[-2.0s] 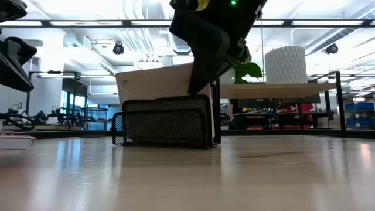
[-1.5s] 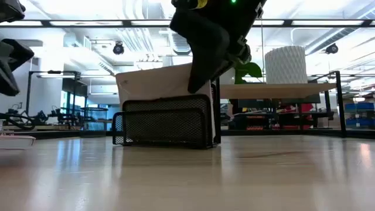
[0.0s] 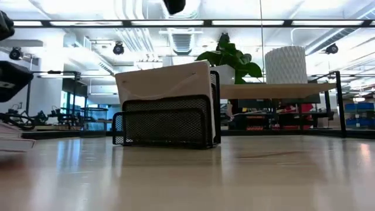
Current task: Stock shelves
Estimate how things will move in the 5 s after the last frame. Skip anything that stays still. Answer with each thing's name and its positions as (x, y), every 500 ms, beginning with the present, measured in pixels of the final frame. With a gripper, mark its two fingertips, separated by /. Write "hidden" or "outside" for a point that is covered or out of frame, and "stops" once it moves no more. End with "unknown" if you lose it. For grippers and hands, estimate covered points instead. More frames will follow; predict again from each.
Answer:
green spiral notebook: (5, 130) (19, 131) (21, 132) (21, 137) (22, 141) (25, 143) (39, 146) (50, 148) (53, 146) (56, 144) (44, 91)
pink notebook: (9, 145) (8, 145) (8, 145) (5, 150) (2, 154) (2, 155) (2, 155) (3, 155) (3, 155) (3, 155) (1, 145)
left gripper: outside (41, 123)/(47, 120) (21, 109)/(27, 105) (9, 114)/(16, 111) (11, 125)/(18, 123) (15, 130)/(22, 127) (15, 131)/(22, 129) (15, 132)/(22, 130) outside outside outside
right gripper: outside outside outside outside outside outside outside (22, 150)/(10, 125) (51, 159)/(36, 134) (79, 168)/(62, 144) (46, 70)/(47, 61)

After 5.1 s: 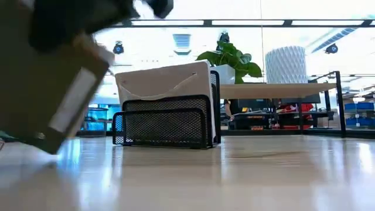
green spiral notebook: (42, 81) (58, 5) (84, 2) (85, 1) (85, 2) (80, 2) (73, 1) hidden (57, 1) (95, 13) (115, 33)
left gripper: outside (2, 86)/(8, 82) outside outside outside outside outside outside outside outside (103, 15)/(105, 13)

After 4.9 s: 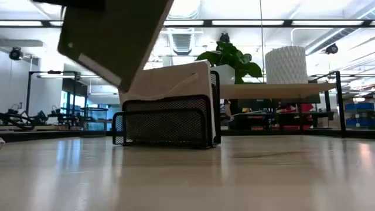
green spiral notebook: (116, 28) (113, 61) (126, 65) (146, 39) (146, 53) (147, 58) (121, 19) hidden hidden hidden hidden
left gripper: (104, 7)/(105, 5) (100, 57)/(103, 55) (116, 59)/(118, 57) (137, 35)/(139, 33) (137, 46)/(139, 45) (138, 51)/(140, 50) outside outside outside outside outside

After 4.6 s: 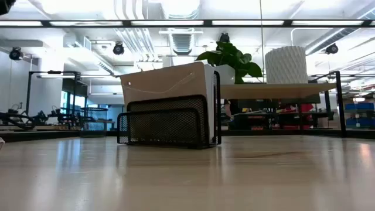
green spiral notebook: hidden hidden hidden hidden (171, 21) (174, 30) (174, 30) (173, 25) (175, 21) (174, 19) (171, 19)
left gripper: outside outside outside outside (84, 52)/(87, 48) (110, 73)/(114, 69) (122, 80)/(126, 75) stops
right gripper: outside outside outside outside (170, 23)/(174, 24) (172, 31)/(176, 32) (172, 31)/(176, 32) (171, 25)/(175, 26) (172, 23)/(176, 24) (172, 21)/(176, 21) (169, 21)/(174, 22)

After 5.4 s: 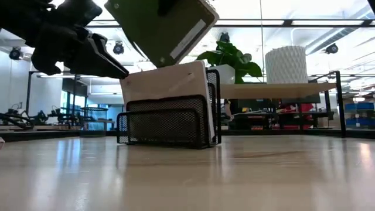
green spiral notebook: (162, 15) (172, 30) (182, 48) (182, 63) (185, 86) (177, 103) (176, 104) (177, 104) (174, 104) (172, 104) (171, 104)
right gripper: (161, 15)/(165, 16) (168, 30)/(173, 32) (175, 48)/(180, 49) (177, 58)/(183, 59) (181, 69)/(190, 70) (181, 73)/(191, 74) (175, 62)/(181, 63) (177, 54)/(181, 55) (190, 65)/(194, 66) (203, 76)/(207, 76) (212, 80)/(216, 80)

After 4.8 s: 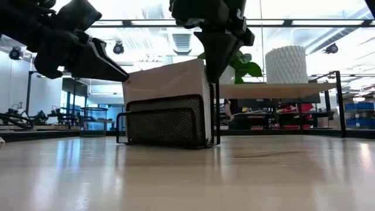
left gripper: (125, 81)/(129, 77) (127, 86)/(131, 81) (130, 90)/(132, 86) (131, 95)/(134, 91) (132, 102)/(135, 98) (132, 108)/(135, 105) (130, 104)/(132, 101) (129, 107)/(132, 104) (123, 110)/(127, 106) (86, 121)/(92, 120) (42, 107)/(47, 103)
right gripper: (210, 82)/(214, 83) (214, 76)/(218, 76) (217, 70)/(221, 70) (220, 64)/(224, 64) (219, 64)/(224, 64) (219, 64)/(223, 64) (210, 79)/(214, 79) (216, 78)/(221, 79) (215, 77)/(220, 77) (210, 76)/(214, 76) (182, 47)/(186, 49)

